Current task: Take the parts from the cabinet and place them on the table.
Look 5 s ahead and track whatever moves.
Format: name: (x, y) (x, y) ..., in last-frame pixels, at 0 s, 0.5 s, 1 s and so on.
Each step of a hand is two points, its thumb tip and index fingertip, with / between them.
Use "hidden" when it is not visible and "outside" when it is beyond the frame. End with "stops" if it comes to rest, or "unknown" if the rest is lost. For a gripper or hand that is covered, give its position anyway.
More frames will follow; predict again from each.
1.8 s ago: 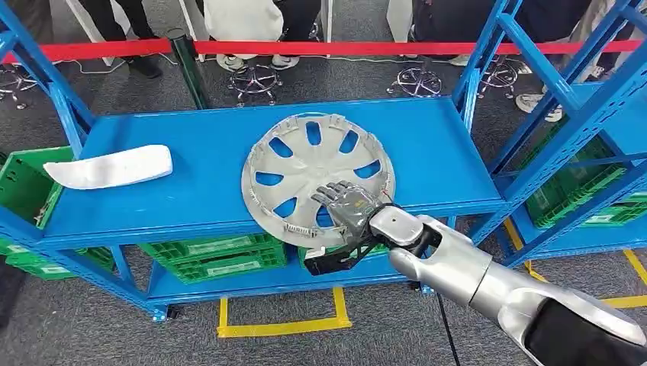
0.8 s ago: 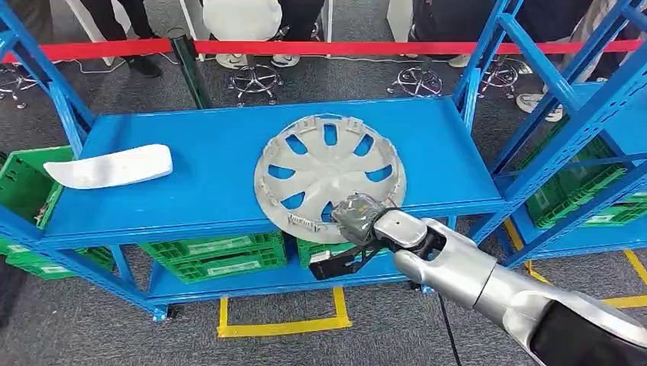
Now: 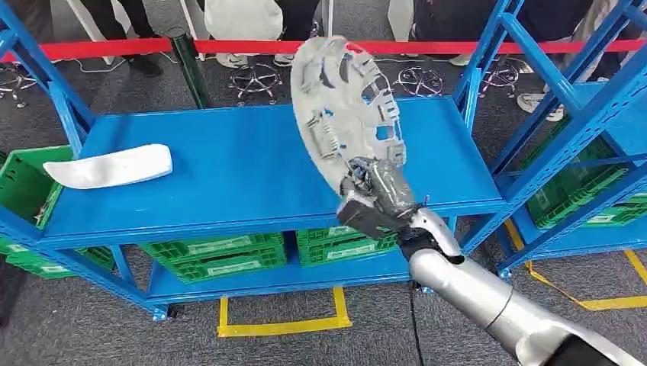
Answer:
silver hubcap: (347, 114) (409, 117) (471, 119) (476, 124) (471, 128) (477, 124) (474, 120) (472, 117) (475, 117) (478, 116) (485, 115)
right robot hand: (345, 182)/(352, 167) (419, 218)/(426, 205) (494, 254)/(501, 242) (498, 261)/(503, 250) (487, 259)/(491, 247) (486, 248)/(489, 237) (477, 238)/(480, 228) (469, 228)/(471, 219) (475, 233)/(478, 223) (480, 237)/(484, 226) (481, 236)/(485, 225)

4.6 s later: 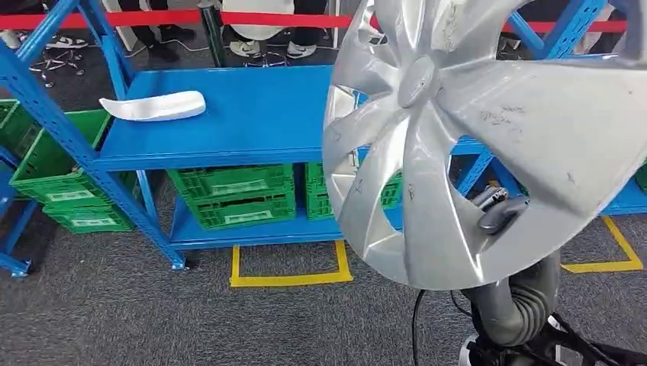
silver hubcap: (478, 116) (487, 114) (496, 113) (512, 115) (499, 111) (513, 117) (505, 115) (506, 108) (499, 114) (474, 122) (451, 124)
right robot hand: (481, 238)/(485, 226) (481, 236)/(485, 225) (481, 234)/(484, 224) (495, 244)/(499, 234) (481, 234)/(484, 223) (495, 246)/(500, 236) (488, 238)/(492, 228) (488, 233)/(491, 222) (484, 245)/(488, 234) (461, 253)/(463, 242) (438, 251)/(440, 241)

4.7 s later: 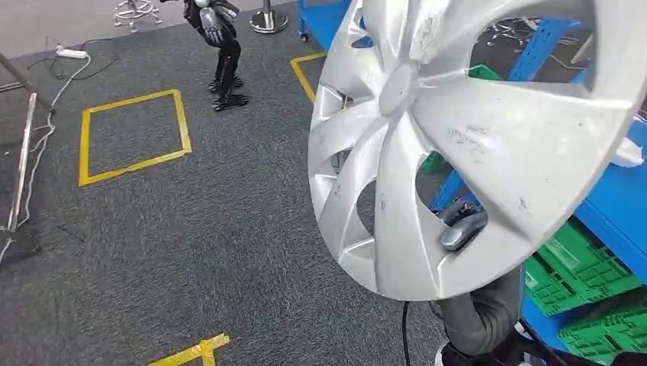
silver hubcap: (461, 122) (445, 126) (429, 129) (403, 119) (407, 120) (445, 113) (447, 112) (450, 111) (463, 111) (470, 111) (481, 112)
right robot hand: (447, 252)/(449, 242) (433, 250)/(434, 240) (419, 249)/(419, 239) (398, 237)/(399, 226) (401, 238)/(402, 226) (435, 225)/(438, 215) (436, 225)/(439, 214) (438, 224)/(441, 213) (449, 228)/(453, 217) (458, 231)/(462, 220) (473, 237)/(478, 225)

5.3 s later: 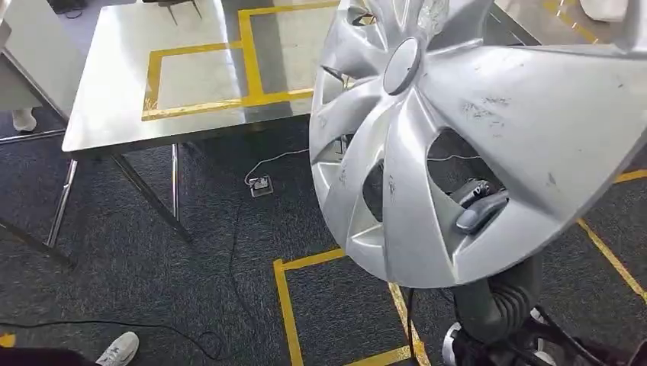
silver hubcap: (471, 111) (461, 115) (442, 116) (481, 117) (485, 117) (490, 119) (485, 116) (485, 115) (489, 115) (494, 116) (499, 116)
right robot hand: (460, 235)/(464, 223) (452, 238)/(455, 226) (443, 220)/(447, 208) (489, 238)/(494, 227) (496, 242)/(502, 231) (502, 244)/(508, 233) (495, 237)/(501, 226) (495, 235)/(501, 224) (499, 236)/(505, 225) (505, 238)/(511, 226) (509, 237)/(515, 226)

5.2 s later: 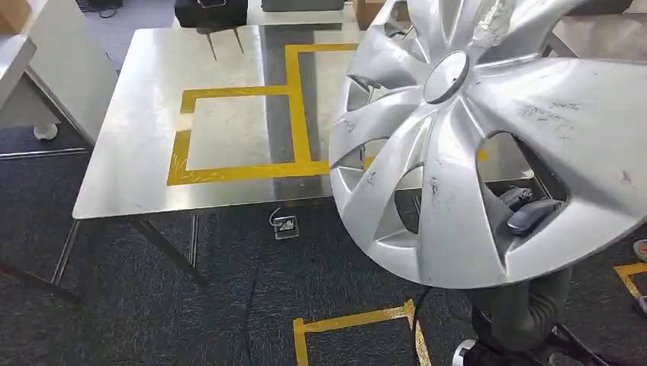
silver hubcap: (497, 115) (499, 115) (499, 115) (499, 114) (505, 116) (501, 114) (505, 114) (440, 103) (363, 76) (392, 54) (371, 45)
right robot hand: (508, 236)/(515, 224) (511, 236)/(517, 224) (511, 234)/(517, 223) (511, 233)/(517, 221) (515, 235)/(521, 224) (511, 232)/(517, 221) (514, 234)/(520, 223) (454, 215)/(463, 200) (376, 164)/(383, 144) (383, 111)/(376, 92) (352, 94)/(344, 77)

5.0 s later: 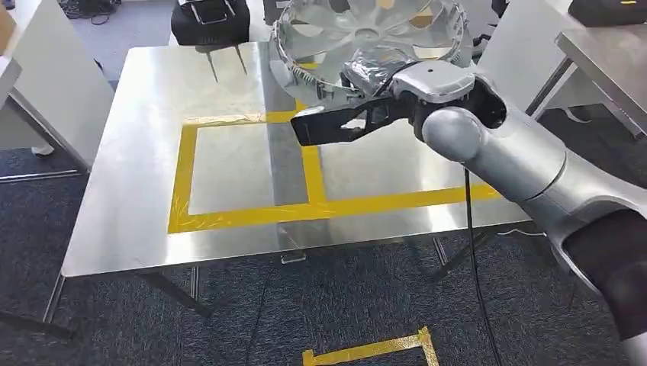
silver hubcap: (371, 45) (364, 71) (379, 89) (384, 107) (383, 130) (377, 155) (376, 156) (378, 157) (379, 157) (378, 155) (363, 143)
right robot hand: (352, 94)/(344, 77) (349, 110)/(341, 97) (362, 121)/(354, 106) (369, 130)/(360, 112) (371, 141)/(363, 107) (361, 130)/(351, 93) (345, 107)/(323, 59) (428, 188)/(365, 121) (474, 239)/(391, 165) (462, 246)/(394, 182) (447, 239)/(385, 180)

